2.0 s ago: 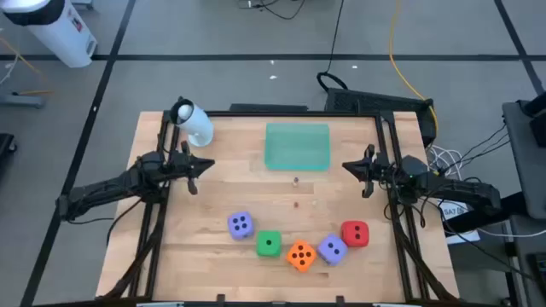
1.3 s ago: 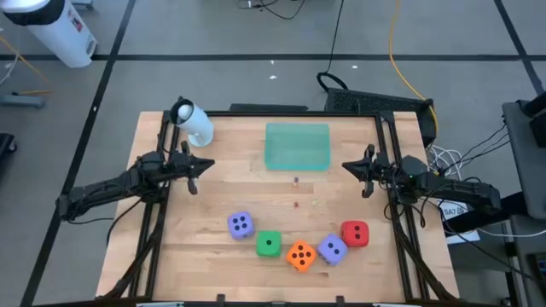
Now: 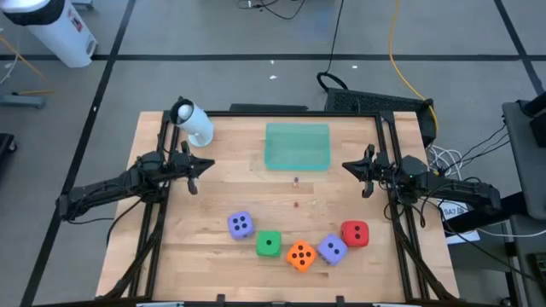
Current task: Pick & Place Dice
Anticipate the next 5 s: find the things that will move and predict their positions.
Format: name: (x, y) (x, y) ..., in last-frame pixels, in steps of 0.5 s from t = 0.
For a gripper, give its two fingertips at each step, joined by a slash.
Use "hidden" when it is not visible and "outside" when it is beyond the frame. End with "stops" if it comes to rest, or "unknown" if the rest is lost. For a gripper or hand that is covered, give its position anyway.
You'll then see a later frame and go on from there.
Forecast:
robot's right gripper: (342, 166)/(342, 166) (342, 166)/(342, 166) (342, 166)/(342, 166) (342, 166)/(342, 166) (345, 161)/(345, 161) (342, 158)/(342, 158) (341, 160)/(341, 160) (348, 193)/(349, 180) (361, 231)/(362, 213) (357, 232)/(358, 215) (353, 243)/(351, 223)

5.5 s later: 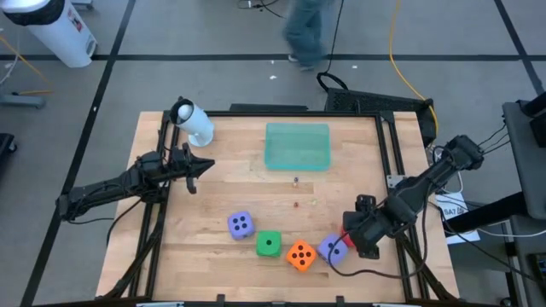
red die: (355, 234) (354, 234) (354, 234) (354, 234) (353, 233) (353, 232) (353, 231) (351, 222) (338, 184) (322, 154) (317, 154)
robot's right gripper: (357, 244)/(357, 218) (358, 241)/(358, 216) (358, 242)/(358, 218) (357, 236)/(357, 212) (356, 234)/(358, 210) (357, 234)/(359, 211) (357, 237)/(358, 215) (357, 232)/(357, 209) (339, 189)/(340, 166) (322, 159)/(323, 139) (319, 164)/(318, 145)

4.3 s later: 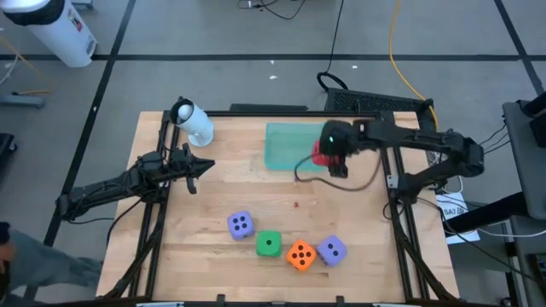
red die: (324, 153) (319, 154) (315, 154) (311, 153) (308, 153) (307, 153) (307, 153) (306, 153) (306, 154) (303, 155) (301, 155)
robot's left gripper: (215, 162)/(215, 164) (214, 161)/(215, 162) (214, 160)/(214, 161) (224, 159)/(224, 159) (262, 146)/(262, 146) (297, 146)/(297, 146) (306, 146)/(306, 146) (302, 148)/(302, 148) (303, 148)/(303, 148) (306, 150)/(306, 150) (304, 153)/(304, 153)
robot's right gripper: (327, 164)/(329, 143) (319, 159)/(318, 140) (318, 163)/(316, 144) (315, 162)/(313, 143) (311, 162)/(310, 143) (310, 162)/(308, 142) (309, 163)/(307, 144) (306, 163)/(305, 144) (305, 163)/(303, 144) (300, 164)/(299, 145) (300, 164)/(298, 145)

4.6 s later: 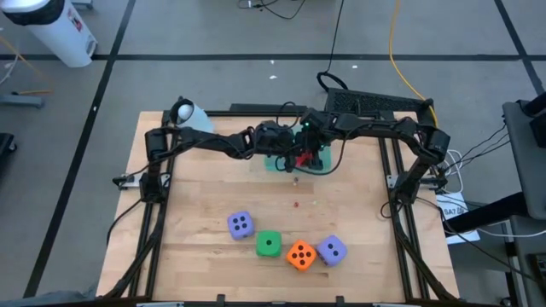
robot's left gripper: (305, 150)/(305, 150) (304, 153)/(304, 153) (307, 145)/(307, 145) (269, 140)/(269, 140) (240, 163)/(240, 163) (236, 165)/(236, 165) stops
robot's right gripper: (300, 164)/(298, 145) (299, 164)/(298, 145) (301, 158)/(300, 138) (324, 159)/(325, 138) (332, 174)/(332, 153) (332, 176)/(331, 172) (331, 205)/(331, 203) (334, 242)/(328, 221) (338, 253)/(327, 229) (338, 260)/(326, 236) (338, 262)/(327, 239)

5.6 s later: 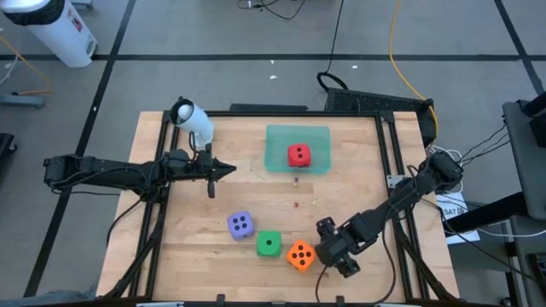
purple die: (331, 251) (330, 249) (325, 226) (319, 189) (316, 173) (316, 172) (315, 171) (316, 166) (320, 155) stops
robot's right gripper: (335, 264)/(324, 241) (334, 259)/(324, 237) (324, 240)/(319, 217) (313, 197)/(315, 176) (312, 181)/(315, 162) (311, 181)/(315, 162) (311, 181)/(315, 162) (311, 176)/(316, 158) (316, 160)/(321, 141) (316, 161)/(319, 143) (313, 165)/(316, 146)

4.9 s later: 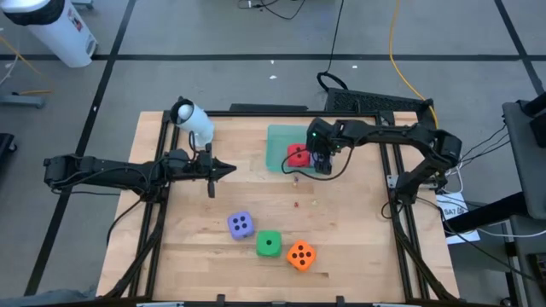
purple die: (320, 156) (317, 159) (317, 159) (317, 159) (317, 159) (316, 160) (316, 161) (314, 161) (312, 155) (311, 149) (311, 149)

